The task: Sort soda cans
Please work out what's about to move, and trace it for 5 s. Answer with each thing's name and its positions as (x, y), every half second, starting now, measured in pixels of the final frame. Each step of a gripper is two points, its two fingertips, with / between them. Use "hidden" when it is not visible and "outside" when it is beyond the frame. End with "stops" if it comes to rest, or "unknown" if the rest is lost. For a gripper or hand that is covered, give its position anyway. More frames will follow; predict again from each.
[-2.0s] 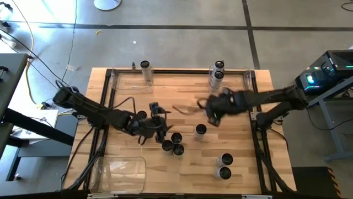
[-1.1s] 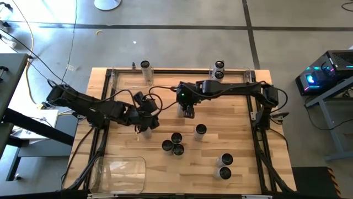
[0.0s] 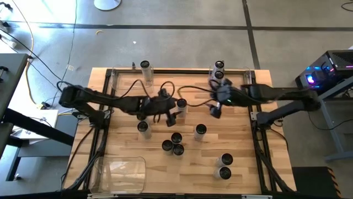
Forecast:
silver can with black top: (182, 108) (182, 108) (174, 99) (158, 85) (140, 76) (147, 79) (149, 78) stops
robot's left gripper: (179, 100)/(182, 110) (183, 97)/(185, 107) (182, 96)/(184, 105) (150, 66)/(156, 75) (136, 64)/(143, 70) (144, 70)/(150, 75) (144, 69)/(152, 76) (138, 74)/(145, 84) (131, 96)/(137, 100) (129, 99)/(132, 101) (126, 92)/(128, 93)
robot's right gripper: (205, 104)/(211, 91) (212, 112)/(217, 100) (212, 112)/(217, 100) (212, 112)/(217, 100) (212, 111)/(217, 98) (212, 111)/(217, 98) (212, 111)/(217, 98) (212, 111)/(217, 98) (212, 108)/(219, 96) stops

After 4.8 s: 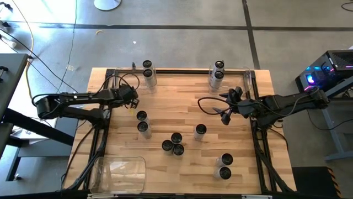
robot's left gripper: (125, 95)/(128, 96) (126, 91)/(128, 92) (129, 89)/(131, 90) (130, 88)/(132, 89) (145, 88)/(147, 90) (154, 92)/(155, 94) (165, 100)/(166, 102) (164, 99)/(165, 105) (159, 104)/(160, 110) (158, 106)/(159, 112) (156, 120)/(156, 126)
robot's right gripper: (212, 108)/(219, 96) (212, 108)/(219, 96) (212, 107)/(219, 95) (212, 107)/(219, 95) (206, 115)/(211, 101) (199, 121)/(201, 106) (197, 134)/(197, 119) (216, 124)/(219, 110) (210, 133)/(211, 118) (217, 110)/(224, 96) (215, 137)/(215, 122)

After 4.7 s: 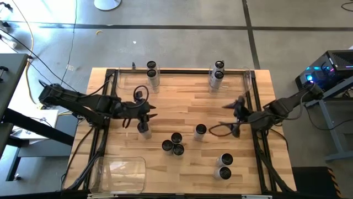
silver can with black top: (200, 132) (200, 132) (200, 132) (198, 131) (189, 123) (186, 125) stops
robot's left gripper: (156, 108)/(157, 114) (155, 123)/(156, 129) (158, 127)/(158, 133) (161, 126)/(162, 132) (169, 116)/(170, 124) (169, 114)/(170, 123) (171, 113)/(172, 122) (183, 115)/(183, 127) (188, 115)/(188, 128) (186, 115)/(185, 128) (186, 116)/(185, 125)
robot's right gripper: (219, 123)/(221, 109) (208, 139)/(208, 124) (198, 136)/(199, 122) (195, 135)/(195, 126) (185, 126)/(185, 117) (181, 128)/(181, 117) (180, 121)/(181, 110) (199, 116)/(201, 104) (203, 120)/(207, 108) stops

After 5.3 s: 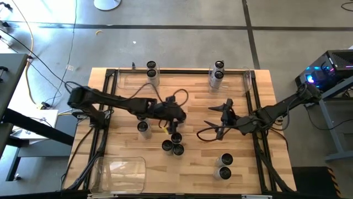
silver can with black top: (181, 121) (173, 130) (152, 154) (134, 168) (134, 177) (135, 178) (134, 181) (135, 182) stops
robot's left gripper: (183, 111)/(183, 121) (174, 110)/(174, 122) (153, 151)/(149, 164) (133, 155)/(134, 167) (134, 168)/(134, 179) (136, 169)/(136, 180) (137, 171)/(136, 185) (137, 172)/(135, 186) (149, 134)/(152, 148) (157, 119)/(162, 131) (138, 131)/(144, 140)

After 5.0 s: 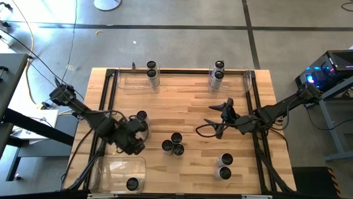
silver can with black top: (145, 130) (145, 130) (145, 130) (145, 131) (145, 132) (146, 145) (132, 158) (132, 162) (135, 163) stops
robot's left gripper: (138, 131)/(144, 140) (135, 126)/(143, 134) (137, 122)/(146, 131) (140, 122)/(148, 131) (141, 124)/(147, 132) (146, 133)/(148, 145) (128, 149)/(129, 161) (131, 157)/(132, 168) (135, 156)/(135, 168) (135, 159)/(135, 172) (143, 157)/(141, 172)

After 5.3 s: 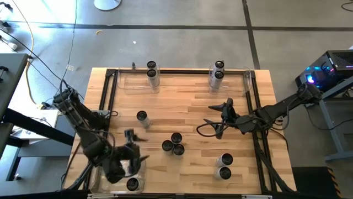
silver can with black top: (143, 119) (143, 119) hidden (144, 119) (144, 118) (147, 115) (153, 112) (172, 112) (191, 109) (199, 103) (207, 98)
robot's left gripper: (149, 140)/(151, 154) (159, 112)/(165, 124) (129, 112)/(134, 123) (133, 120)/(139, 129) (139, 116)/(144, 126) (145, 114)/(149, 123) (151, 107)/(155, 115) (171, 107)/(174, 115) (192, 109)/(194, 117) (197, 111)/(198, 119) (196, 111)/(197, 122)
robot's right gripper: (203, 119)/(208, 108) (188, 127)/(189, 113) (187, 121)/(189, 109) (187, 121)/(189, 109) (187, 121)/(189, 109) (182, 124)/(184, 112) (169, 112)/(172, 101) (179, 107)/(183, 96) (197, 109)/(200, 100) (195, 113)/(198, 104) (195, 112)/(198, 104)

